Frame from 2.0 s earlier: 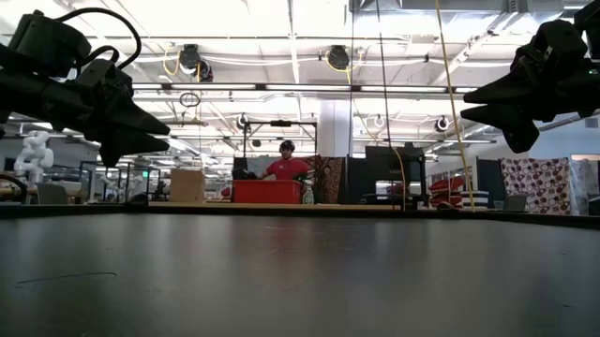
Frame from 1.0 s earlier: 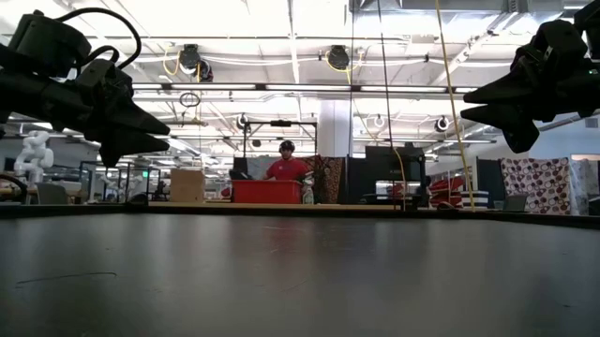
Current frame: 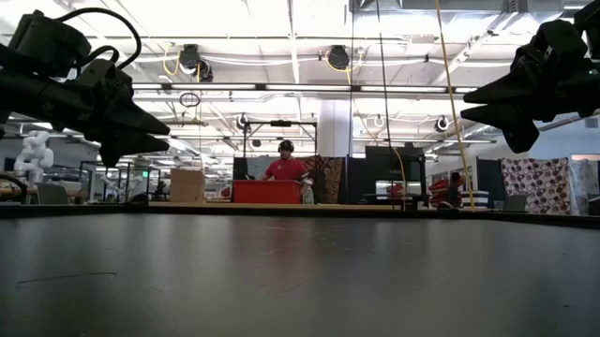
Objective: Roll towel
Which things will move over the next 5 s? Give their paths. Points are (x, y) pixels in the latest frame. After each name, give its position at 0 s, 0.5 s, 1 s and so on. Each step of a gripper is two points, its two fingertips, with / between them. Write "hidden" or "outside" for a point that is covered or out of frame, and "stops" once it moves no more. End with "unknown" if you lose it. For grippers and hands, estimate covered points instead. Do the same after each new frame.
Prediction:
left gripper: (170, 131)/(170, 146) (170, 131)/(170, 146) (170, 131)/(170, 146) (170, 131)/(170, 146) (170, 131)/(170, 146) (170, 131)/(170, 146) (171, 128)/(171, 141) (173, 122)/(174, 134) (174, 117)/(176, 126) stops
right gripper: (463, 97)/(460, 113) (463, 97)/(460, 113) (463, 97)/(460, 113) (463, 97)/(460, 113) (463, 97)/(460, 113) (463, 97)/(460, 113) (463, 97)/(460, 113) (463, 97)/(460, 113) (463, 97)/(460, 113) (466, 85)/(461, 102) (469, 73)/(462, 91)

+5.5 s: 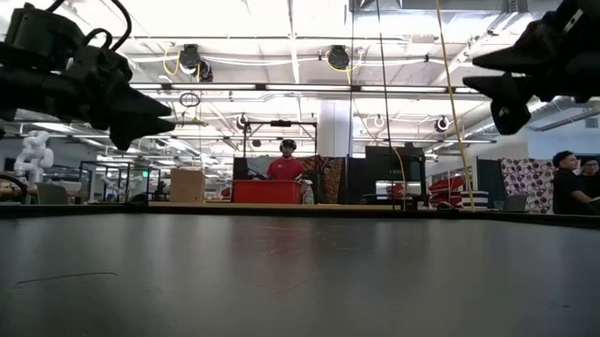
green towel: hidden hidden hidden hidden hidden (13, 75) (65, 101) (130, 135) (169, 154) stops
left gripper: (172, 111)/(175, 126) (157, 103)/(166, 119) (105, 90)/(116, 109) (5, 80)/(21, 101) outside (30, 71)/(35, 76) (87, 61)/(92, 64) (159, 47)/(163, 48) (199, 37)/(204, 37) (195, 32)/(200, 32) (191, 36)/(197, 35)
right gripper: (472, 61)/(462, 81) (450, 12)/(441, 33) (390, 58)/(382, 70) (388, 85)/(374, 102) (387, 81)/(374, 101) (388, 89)/(376, 112) (367, 119)/(360, 136) (341, 154)/(339, 163) (317, 180)/(321, 186) (299, 190)/(308, 198) (301, 180)/(305, 186)

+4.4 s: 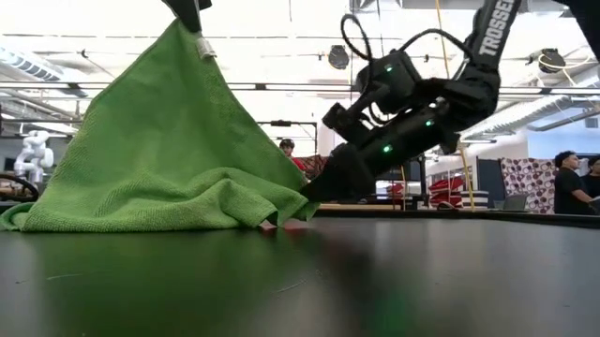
green towel: (169, 152) (169, 154) (223, 127) (323, 86) (374, 72) (375, 74) (388, 86) (411, 109) (376, 114) (351, 141) (358, 184)
left gripper: (195, 32)/(201, 32) (192, 36)/(197, 35) outside outside outside outside outside outside outside outside (277, 105)/(282, 105)
right gripper: (299, 191)/(308, 199) (300, 181)/(305, 187) (342, 98)/(345, 102) (382, 19)/(385, 23) outside outside outside outside outside outside (416, 98)/(421, 101)

